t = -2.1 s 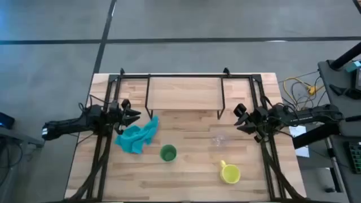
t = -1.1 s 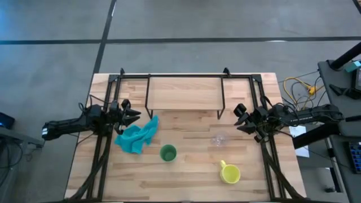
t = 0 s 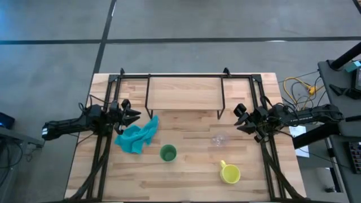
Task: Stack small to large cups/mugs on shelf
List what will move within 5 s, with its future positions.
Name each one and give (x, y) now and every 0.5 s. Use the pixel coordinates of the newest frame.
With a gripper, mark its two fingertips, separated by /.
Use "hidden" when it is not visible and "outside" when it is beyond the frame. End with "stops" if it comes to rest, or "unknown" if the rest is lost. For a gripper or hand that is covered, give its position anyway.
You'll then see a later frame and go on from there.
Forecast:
robot's left gripper: (142, 114)/(141, 117) (142, 114)/(141, 117) (140, 105)/(140, 108) (136, 99)/(135, 102) (137, 89)/(137, 94) (140, 88)/(140, 93) (137, 87)/(136, 91) (133, 86)/(132, 90) (129, 85)/(129, 90) (127, 85)/(126, 89) (130, 85)/(130, 90)
robot's right gripper: (236, 128)/(234, 125) (236, 128)/(234, 125) (237, 124)/(235, 122) (236, 124)/(233, 122) (238, 121)/(237, 118) (237, 122)/(237, 120) (229, 130)/(229, 128) (229, 136)/(229, 131) (223, 135)/(224, 131) (221, 132)/(221, 128) (219, 133)/(219, 129)

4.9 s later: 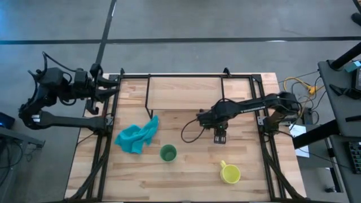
small clear plastic cup: (219, 140) (219, 140) (219, 140) (217, 139) (212, 132) (207, 115) (210, 97) (210, 91) (210, 93) stops
robot's right gripper: (219, 133)/(219, 129) (218, 133)/(218, 130) (220, 133)/(220, 131) (219, 132)/(219, 132) (214, 125)/(214, 125) (210, 100)/(210, 100) (214, 85)/(214, 85) (215, 83)/(215, 83) (212, 84)/(212, 84) stops

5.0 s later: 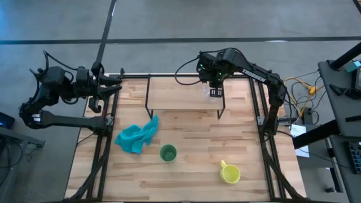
robot's left gripper: (131, 82)/(131, 87) (131, 82)/(131, 87) (132, 83)/(132, 87) (132, 83)/(132, 87) (127, 83)/(127, 87) (133, 92)/(133, 97) (139, 97)/(138, 101) (138, 93)/(137, 97) stops
robot's right gripper: (212, 85)/(212, 84) (211, 83)/(211, 82) (210, 85)/(210, 83) (207, 101)/(207, 99) (213, 120)/(213, 117) (224, 147)/(225, 142) (232, 157)/(232, 153) (235, 170)/(235, 165) stops

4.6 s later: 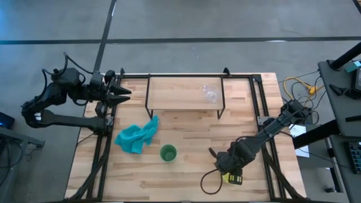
yellow mug: (230, 173) (230, 173) (230, 173) (230, 173) (230, 173) (229, 173) (229, 174) (221, 166) (211, 155) (202, 125) (195, 106)
robot's right gripper: (234, 171)/(234, 167) (233, 172)/(234, 167) (235, 169)/(236, 164) (234, 170)/(235, 165) (235, 169)/(235, 165) (234, 169)/(234, 166) (233, 170)/(233, 167) (232, 166)/(232, 166) (219, 154)/(219, 154) (208, 116)/(208, 116) (202, 100)/(202, 100)

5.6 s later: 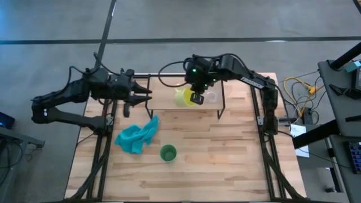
robot's left gripper: (152, 91)/(152, 95) (163, 84)/(164, 87) (175, 80)/(176, 83) (176, 81)/(177, 84) (176, 81)/(177, 85) (176, 82)/(177, 85) (175, 81)/(176, 84) (176, 81)/(176, 85) (178, 83)/(178, 86) (176, 78)/(177, 81) (176, 78)/(177, 81)

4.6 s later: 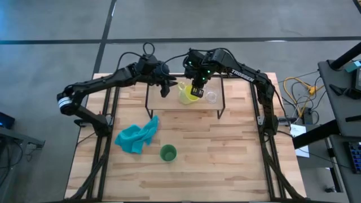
robot's left gripper: (176, 78)/(177, 81) (176, 78)/(177, 81) (178, 80)/(179, 83) (180, 81)/(180, 83) (180, 82)/(180, 82) (180, 84)/(180, 84) (179, 85)/(179, 85) (179, 87)/(179, 87) stops

